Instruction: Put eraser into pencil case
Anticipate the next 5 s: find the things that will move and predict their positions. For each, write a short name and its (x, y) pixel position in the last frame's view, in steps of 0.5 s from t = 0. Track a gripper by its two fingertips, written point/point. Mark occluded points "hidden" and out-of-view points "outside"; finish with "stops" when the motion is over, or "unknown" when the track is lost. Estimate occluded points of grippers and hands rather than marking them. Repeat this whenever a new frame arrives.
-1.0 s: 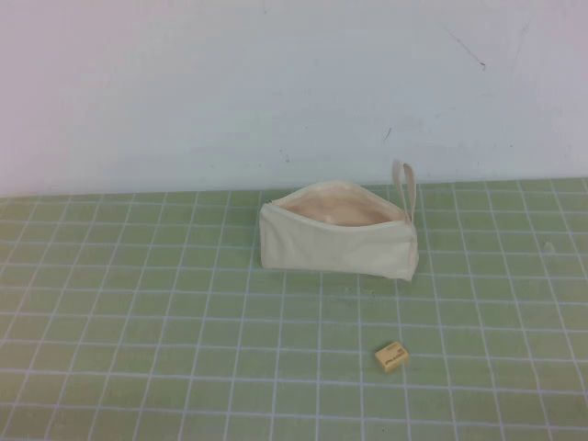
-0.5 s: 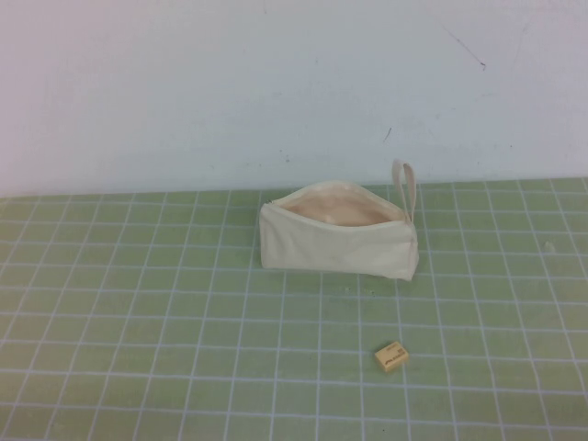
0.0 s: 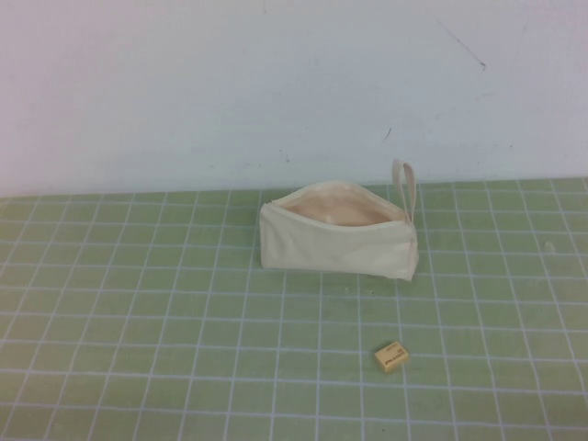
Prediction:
robot's right gripper: outside outside outside outside outside (467, 343)/(467, 343) (423, 351)/(423, 351) (380, 380)/(398, 349) (371, 367)/(390, 337) (378, 358)/(384, 346) (342, 279)/(345, 272)

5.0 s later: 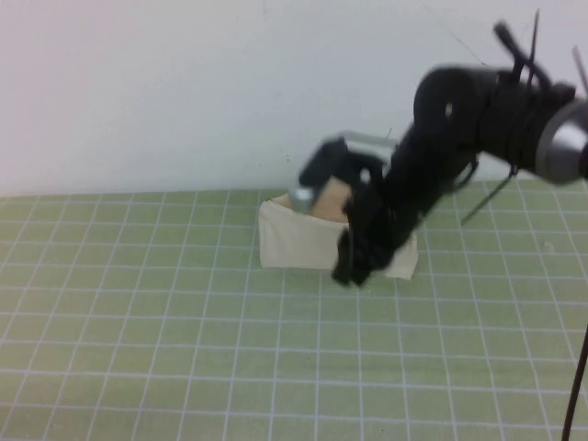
robot's right gripper: (342, 279)/(345, 272) (310, 172)/(316, 163) (326, 127)/(335, 110) outside outside outside outside outside outside outside outside

